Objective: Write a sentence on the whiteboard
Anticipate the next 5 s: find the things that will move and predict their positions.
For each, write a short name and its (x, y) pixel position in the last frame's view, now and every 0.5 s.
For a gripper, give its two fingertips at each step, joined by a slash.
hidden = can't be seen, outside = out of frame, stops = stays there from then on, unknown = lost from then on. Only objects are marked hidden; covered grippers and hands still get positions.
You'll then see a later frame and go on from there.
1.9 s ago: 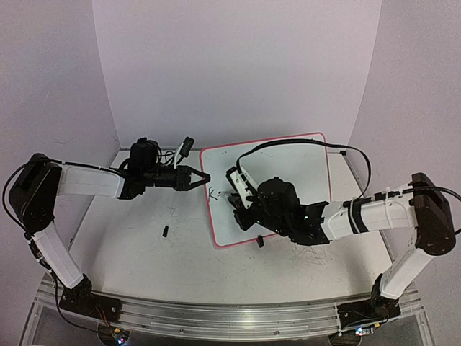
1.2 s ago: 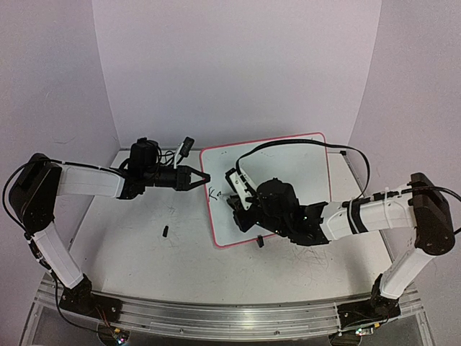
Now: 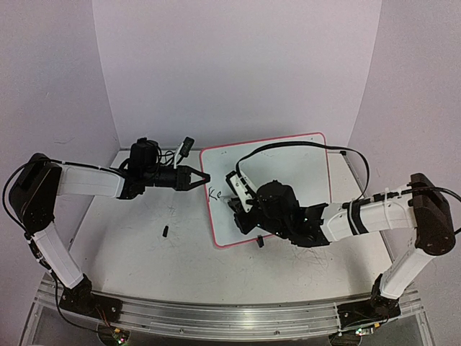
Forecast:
white marker pen: (233, 203) (235, 203) (239, 196) stops

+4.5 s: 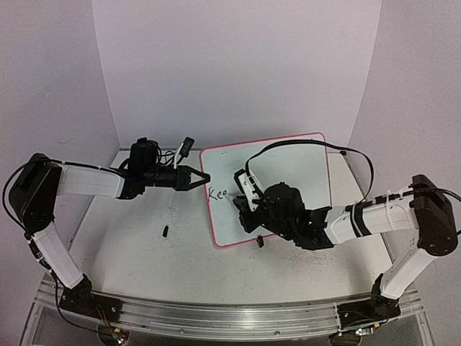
white marker pen: (238, 200) (240, 200) (242, 199) (244, 199) (242, 196) (242, 199) (242, 200) (243, 204) (245, 208) (244, 201) (241, 197)
right gripper: (233, 200)/(237, 196) (235, 200)/(239, 195) (237, 199)/(240, 195) (238, 198)/(242, 194) (237, 196)/(241, 191) (237, 198)/(241, 194) (238, 200)/(241, 195) (239, 203)/(242, 198) (240, 207)/(244, 203) (239, 200)/(242, 196) (236, 197)/(240, 193)

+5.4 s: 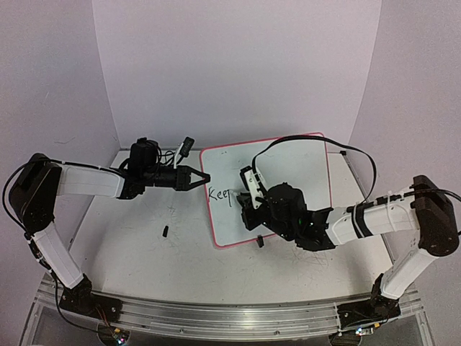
white marker pen: (241, 197) (243, 196) (244, 198) (245, 201) (243, 201) (247, 198) (252, 195) (251, 198) (253, 196) stops
right gripper: (237, 197)/(241, 193) (238, 195)/(242, 191) (239, 198)/(243, 194) (239, 200)/(243, 196) (238, 201)/(241, 196) (242, 198)/(246, 193) (247, 195)/(250, 190) (246, 197)/(249, 193) (249, 195)/(253, 191) stops

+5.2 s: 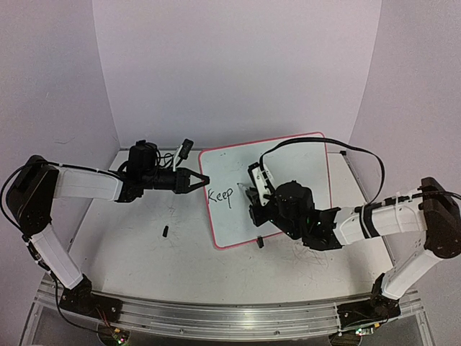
white marker pen: (250, 194) (249, 192) (249, 194) (250, 198) (249, 202) stops
right gripper: (246, 192)/(249, 188) (245, 191)/(249, 186) (245, 193)/(249, 188) (245, 197)/(249, 193) (244, 201)/(248, 197) (244, 203)/(248, 199) (246, 201)/(250, 197) (247, 199)/(252, 195) (248, 200)/(252, 196) stops

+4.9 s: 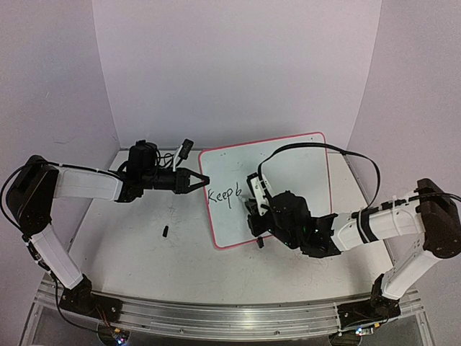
white marker pen: (249, 205) (257, 198) (255, 202) (256, 200) (256, 197) (254, 199) (254, 201) (255, 203) (258, 202) (265, 200) (259, 203)
right gripper: (245, 203)/(249, 199) (253, 196)/(256, 192) (251, 200)/(255, 196) (252, 199)/(256, 194) (252, 196)/(256, 191) (250, 198)/(254, 194) (250, 200)/(254, 195) (251, 201)/(255, 197) (254, 201)/(258, 197) (260, 198)/(264, 194) (254, 202)/(258, 197)

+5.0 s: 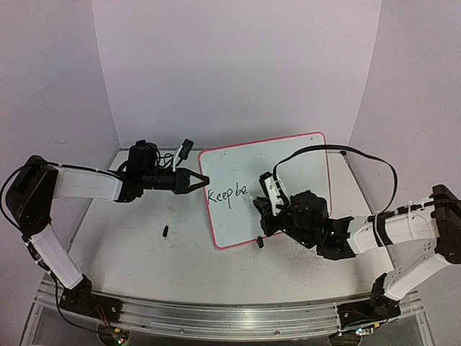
white marker pen: (259, 203) (259, 203) (260, 201) (261, 198) (260, 195) (259, 194) (258, 194) (258, 194) (258, 197) (259, 201) (259, 203)
right gripper: (254, 202)/(257, 197) (254, 202)/(257, 197) (255, 199)/(259, 196) (256, 196)/(260, 192) (256, 193)/(260, 189) (255, 192)/(260, 188) (254, 192)/(259, 188) (254, 192)/(259, 188) (254, 195)/(259, 192) (255, 199)/(259, 195) (255, 200)/(259, 197)

